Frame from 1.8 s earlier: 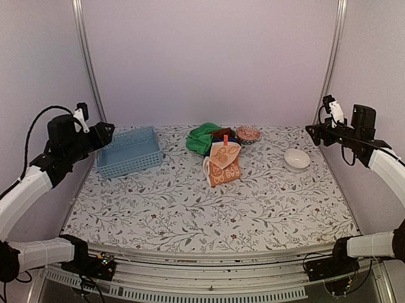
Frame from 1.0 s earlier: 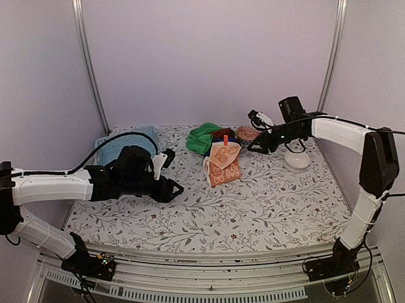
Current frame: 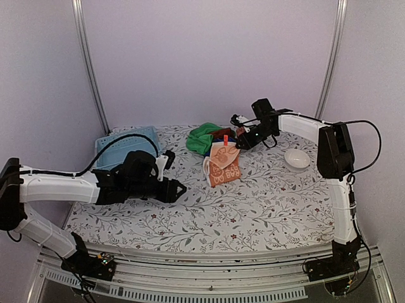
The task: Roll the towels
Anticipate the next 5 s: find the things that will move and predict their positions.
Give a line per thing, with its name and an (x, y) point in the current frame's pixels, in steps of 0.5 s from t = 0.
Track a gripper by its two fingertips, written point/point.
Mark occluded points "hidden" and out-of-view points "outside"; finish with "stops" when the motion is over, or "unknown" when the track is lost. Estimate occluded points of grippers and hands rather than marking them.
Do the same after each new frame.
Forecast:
orange rabbit-print towel: (222, 162) (222, 163) (232, 126) (235, 182) (235, 188) (235, 188) (235, 189) (234, 188) (243, 188) (244, 184) (236, 187)
robot's left gripper: (174, 186)/(186, 190) (171, 186)/(183, 190) (163, 180)/(177, 184) (166, 179)/(179, 184) (172, 182)/(184, 187) (171, 184)/(183, 190) (169, 188)/(181, 193) (169, 188)/(181, 193) (189, 173)/(200, 177) (203, 182)/(203, 182) (181, 147)/(181, 148)
robot's right gripper: (237, 147)/(241, 144) (237, 146)/(237, 146) (261, 81)/(261, 81) (290, 184)/(292, 177) (274, 204)/(274, 195) (265, 214)/(264, 204) (263, 214)/(262, 205) (261, 204)/(261, 203) (275, 172)/(275, 171) (275, 170)/(276, 170) (286, 146)/(286, 146)

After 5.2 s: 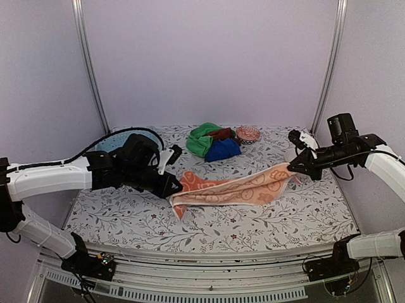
orange rabbit-print towel: (233, 189) (275, 206) (275, 206) (275, 207) (275, 207) (275, 207) (253, 166) (234, 153) (226, 196) (220, 203) (220, 203)
robot's left gripper: (181, 187)/(182, 187) (181, 195)/(188, 200) (220, 228)/(223, 239) (239, 245)/(239, 252) (240, 247)/(240, 254) (240, 246)/(240, 246) (199, 157)/(199, 157) (149, 138)/(149, 138) (145, 164)/(145, 164) (150, 165)/(159, 166) (154, 192)/(156, 192)
robot's right gripper: (289, 167)/(289, 166) (306, 161)/(306, 160) (302, 164)/(303, 164) (301, 164)/(301, 164) (300, 164)/(301, 164) (300, 165)/(300, 164) (303, 132)/(304, 131) (309, 121)/(309, 120) (302, 158)/(302, 157) (284, 152)/(290, 150) (292, 186)/(295, 180)

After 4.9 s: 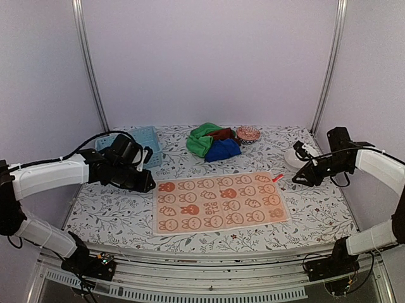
orange rabbit-print towel: (220, 203) (220, 203) (220, 203) (220, 208) (219, 211) stops
robot's left gripper: (151, 186)/(155, 186) (161, 215)/(161, 215) (157, 226)/(157, 226) (154, 234)/(154, 234) (144, 201)/(153, 202) (145, 185)/(154, 185) (143, 188)/(152, 188) (144, 188)/(153, 188) (147, 191)/(155, 191) (150, 189)/(156, 188) (155, 186)/(155, 186)
robot's right gripper: (293, 180)/(297, 175) (286, 204)/(287, 201) (287, 219)/(287, 216) (295, 232)/(295, 230) (283, 199)/(284, 195) (271, 174)/(273, 172) (272, 180)/(276, 177) stops

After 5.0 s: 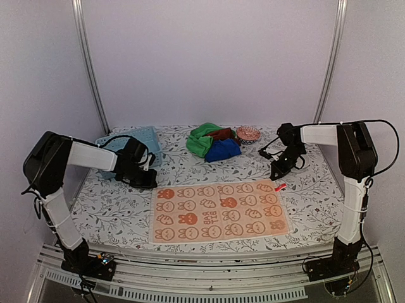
orange rabbit-print towel: (219, 211) (218, 201) (217, 198) (218, 203) (219, 208) (219, 210) (219, 211) (219, 211) (225, 210) (246, 217) (246, 217)
robot's left gripper: (155, 185)/(155, 185) (152, 166)/(152, 166) (151, 172)/(151, 172) (149, 182)/(149, 182) (149, 195)/(149, 195) (148, 208)/(151, 207) (151, 197)/(153, 197) (160, 204)/(161, 204) (164, 209)/(165, 209) (183, 227)/(184, 227) (183, 214)/(189, 215)
robot's right gripper: (273, 179)/(273, 178) (275, 161)/(276, 160) (281, 168)/(281, 168) (287, 178)/(288, 177) (289, 191)/(289, 190) (290, 209)/(291, 207) (285, 199)/(285, 194) (276, 199)/(278, 197) (282, 198)/(284, 196) (302, 196)/(303, 193) (305, 196)/(309, 192)

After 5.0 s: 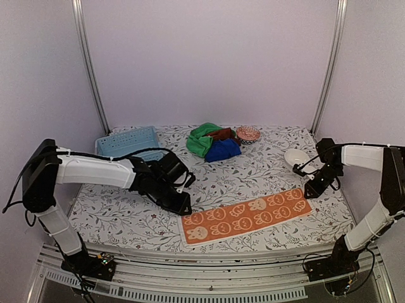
orange rabbit-print towel: (246, 217) (247, 217) (247, 215) (239, 216) (239, 216) (239, 214) (240, 211) (238, 212) (237, 212) stops
robot's left gripper: (185, 212)/(191, 214) (191, 225)/(195, 227) (188, 228)/(192, 230) (181, 233)/(185, 234) (181, 233)/(185, 234) (180, 232)/(184, 233) (175, 228)/(181, 230) (174, 227)/(179, 230) stops
robot's right gripper: (306, 197)/(309, 193) (305, 200)/(310, 198) (304, 197)/(307, 195) (294, 191)/(298, 189) (294, 191)/(297, 189) (293, 189)/(294, 189) (293, 176)/(294, 176) (294, 189)/(296, 188) (292, 191)/(297, 188) (289, 191)/(291, 190) (291, 190)/(292, 190)

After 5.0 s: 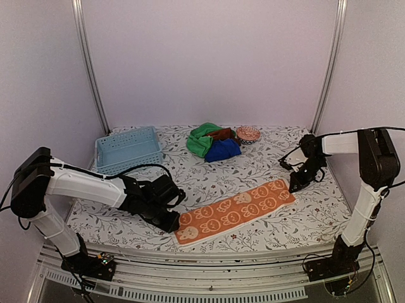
orange rabbit-print towel: (234, 212) (242, 198) (237, 199) (227, 206) (221, 211) (219, 213) (216, 214) stops
robot's left gripper: (173, 226)/(178, 228) (165, 213)/(173, 216) (159, 216)/(167, 219) (168, 224)/(170, 225) (176, 230)/(176, 230) (180, 232)/(180, 232) (181, 231)/(181, 231) (179, 231)/(179, 231) (168, 221)/(178, 221) (175, 217)/(184, 215) (184, 211)/(184, 211)
robot's right gripper: (291, 191)/(292, 191) (293, 161)/(294, 161) (273, 168)/(273, 167) (238, 189)/(238, 189) (213, 206)/(213, 206) (205, 214)/(205, 214) (198, 218)/(198, 217) (193, 218)/(195, 216) (216, 197)/(218, 193) (227, 204)/(230, 199) (229, 207)/(231, 202)

